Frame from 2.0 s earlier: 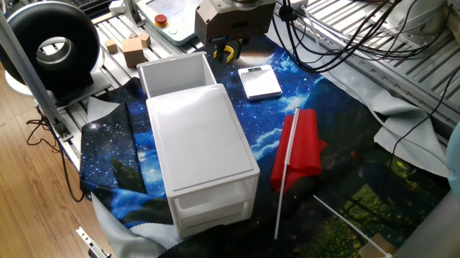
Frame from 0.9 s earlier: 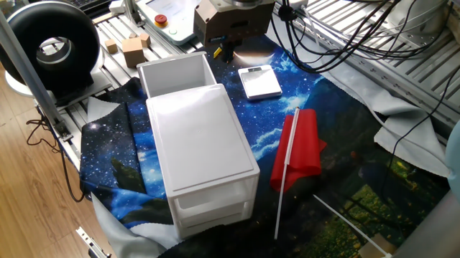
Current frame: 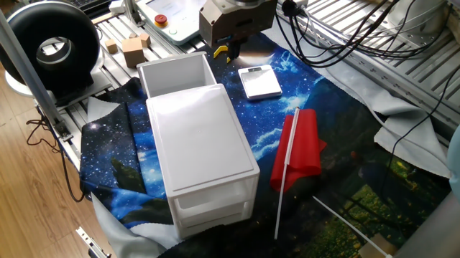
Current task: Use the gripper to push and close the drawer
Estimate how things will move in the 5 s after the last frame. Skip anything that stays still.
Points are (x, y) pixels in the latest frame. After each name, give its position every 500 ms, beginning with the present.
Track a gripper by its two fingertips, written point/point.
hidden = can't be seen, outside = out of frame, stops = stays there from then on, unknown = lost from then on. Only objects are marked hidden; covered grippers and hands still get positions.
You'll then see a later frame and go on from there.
gripper: (233, 56)/(236, 55) (235, 55)/(238, 54) (235, 55)/(238, 54) (234, 55)/(237, 55) (233, 58)/(236, 57) (233, 58)/(236, 57) (233, 58)/(236, 57) (227, 55)/(230, 54) (212, 44)/(215, 43) (193, 39)/(196, 38) (181, 31)/(184, 30)

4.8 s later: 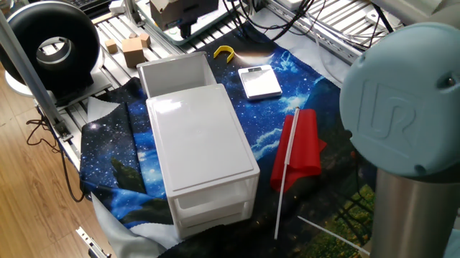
white plastic drawer: (189, 115) (189, 115) (189, 115) (189, 115) (190, 117) (192, 121) (192, 122) (194, 127) (198, 136) (199, 139) (199, 139)
gripper: (186, 36)/(189, 35) (178, 35)/(180, 34) (179, 45)/(182, 44) (182, 55)/(184, 54) (182, 56)/(185, 55) (183, 59)/(185, 59) (186, 57)/(189, 57) (188, 65)/(191, 64) (196, 74)/(199, 74) (190, 67)/(193, 66) (177, 65)/(180, 65)

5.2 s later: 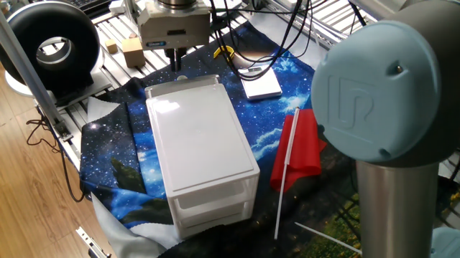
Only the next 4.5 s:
white plastic drawer: (199, 139) (199, 135) (200, 140) (200, 141) (202, 143) (205, 147) stops
gripper: (176, 69)/(179, 69) (176, 77)/(179, 76) (174, 73)/(177, 72) (173, 73)/(176, 73) (183, 85)/(186, 85) (189, 88)/(192, 87) (186, 87)/(189, 87) (184, 66)/(187, 65) (180, 39)/(182, 38) (178, 29)/(181, 28)

